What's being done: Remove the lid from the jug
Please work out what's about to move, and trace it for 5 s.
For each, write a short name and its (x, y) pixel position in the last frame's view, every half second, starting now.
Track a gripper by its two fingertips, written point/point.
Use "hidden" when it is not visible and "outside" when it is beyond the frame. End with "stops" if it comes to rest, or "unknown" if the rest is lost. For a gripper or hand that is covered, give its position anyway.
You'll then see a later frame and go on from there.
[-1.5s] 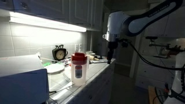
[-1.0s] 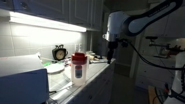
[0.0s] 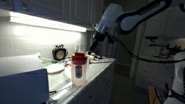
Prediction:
gripper: (92, 50)/(89, 54) (85, 51)/(82, 54) (81, 53)/(79, 54) (81, 53)/(79, 54) (80, 53)/(78, 54) (79, 51)/(78, 52) stops

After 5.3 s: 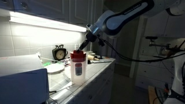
red lid: (78, 56) (79, 56) (79, 55) (78, 56) (78, 57) (78, 57) (77, 55) (77, 52) (78, 48) (82, 48) (89, 50)
gripper: (79, 51)/(78, 52) (79, 51)/(78, 52) (79, 50)/(78, 51) (79, 52)/(78, 53) (79, 52)/(78, 53) (78, 50)/(77, 50) (78, 50)/(77, 51) (78, 47)/(77, 47) (79, 43)/(77, 44) (83, 43)/(82, 43) (90, 46)/(89, 46)

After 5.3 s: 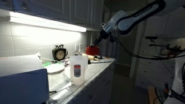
red lid: (92, 51) (98, 53) (101, 56) (100, 59) (100, 63) (100, 64) (100, 66) (100, 65) (98, 67) (97, 67) (97, 67)
gripper: (93, 46)/(92, 47) (98, 48)/(97, 49) (101, 51)/(100, 52) (100, 55)/(99, 56) (100, 59)/(99, 60) (100, 62)/(99, 63) (100, 62)/(99, 63) (100, 61)/(99, 62) (99, 62)/(98, 63) (97, 62)/(95, 63) (99, 60)/(95, 62)

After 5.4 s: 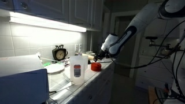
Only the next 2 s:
gripper: (101, 59)/(96, 61) (105, 57)/(100, 60) (103, 55)/(98, 58) (101, 55)/(97, 57) (101, 55)/(97, 56)

